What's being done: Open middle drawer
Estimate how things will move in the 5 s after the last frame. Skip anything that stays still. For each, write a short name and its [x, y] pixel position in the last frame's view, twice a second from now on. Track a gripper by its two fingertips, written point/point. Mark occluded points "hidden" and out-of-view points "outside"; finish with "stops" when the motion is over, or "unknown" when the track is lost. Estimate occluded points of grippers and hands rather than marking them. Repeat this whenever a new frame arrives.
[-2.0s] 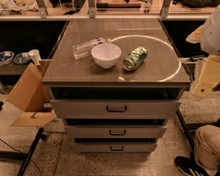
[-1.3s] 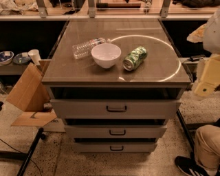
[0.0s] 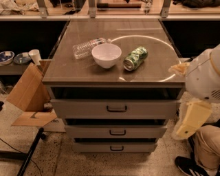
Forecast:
robot gripper: [169, 70]/[175, 137] [156, 87]/[155, 150] [146, 102]/[140, 161] [140, 110]/[135, 163] [134, 118]/[131, 166] [130, 124]/[127, 168] [130, 126]/[127, 168] [130, 124]/[128, 163] [131, 122]/[129, 158] [130, 121]/[128, 156] [129, 124]/[125, 158]

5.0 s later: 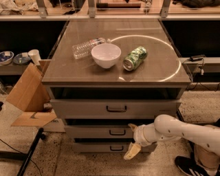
robot gripper: [129, 124]/[125, 158] [131, 125]/[125, 158] [134, 124]/[125, 157] [137, 123]/[126, 156] [138, 119]/[125, 151] [136, 119]/[125, 149] [135, 119]/[124, 149] [134, 119]/[123, 147] [133, 119]/[123, 146] [132, 120]/[123, 144] [129, 123]/[123, 137]

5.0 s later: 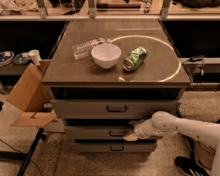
grey drawer with black handle: [116, 130] [115, 132] [115, 133] [115, 134] [115, 134] stops
robot gripper: [129, 123]/[123, 137] [127, 127]/[124, 137] [126, 130]/[125, 137] [126, 131]/[124, 138] [126, 132]/[124, 139] [126, 132]/[124, 140] [126, 133]/[125, 141] [126, 134]/[125, 141] [126, 135]/[124, 142] [121, 128]/[118, 141] [123, 119]/[115, 149]

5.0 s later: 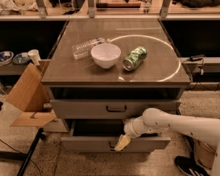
grey drawer with black handle: [115, 135] [115, 135] [115, 135] [116, 136] [116, 137] [116, 138] [116, 140] [116, 140] [116, 142] stops
robot gripper: [123, 119]/[115, 149] [124, 120]/[117, 152] [124, 123]/[119, 156] [123, 128]/[119, 156] [122, 133]/[119, 155] [121, 138]/[119, 155] [121, 142]/[119, 159] [121, 143]/[119, 160] [121, 146]/[120, 163] [121, 147]/[120, 164] [121, 149]/[120, 166]

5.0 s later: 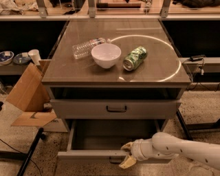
grey drawer with black handle: [116, 143] [117, 144] [117, 144] [116, 146] [116, 149] stops
robot gripper: [121, 149]/[120, 166] [122, 148]/[120, 167] [125, 142]/[120, 167] [129, 143]/[123, 174] [132, 148]/[126, 175] [138, 152]/[133, 175] [143, 151]/[138, 175] [143, 142]/[137, 174] [138, 134]/[133, 167] [133, 138]/[131, 150] [131, 141]/[130, 145]

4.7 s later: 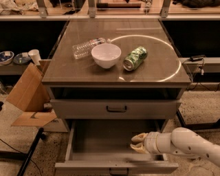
grey drawer with black handle: [116, 149] [116, 149] [116, 149] [116, 149] [116, 151] [116, 154] [116, 156] [116, 159] [116, 162] [116, 164] [117, 164]
robot gripper: [132, 140]/[131, 145] [130, 142]/[130, 145] [129, 146]/[128, 149] [128, 151]/[127, 153] [128, 154]/[128, 156] [128, 157]/[128, 161] [129, 161]/[128, 164] [129, 166]/[129, 169] [130, 171]/[130, 174] [132, 173]/[132, 175] [134, 173]/[134, 175]

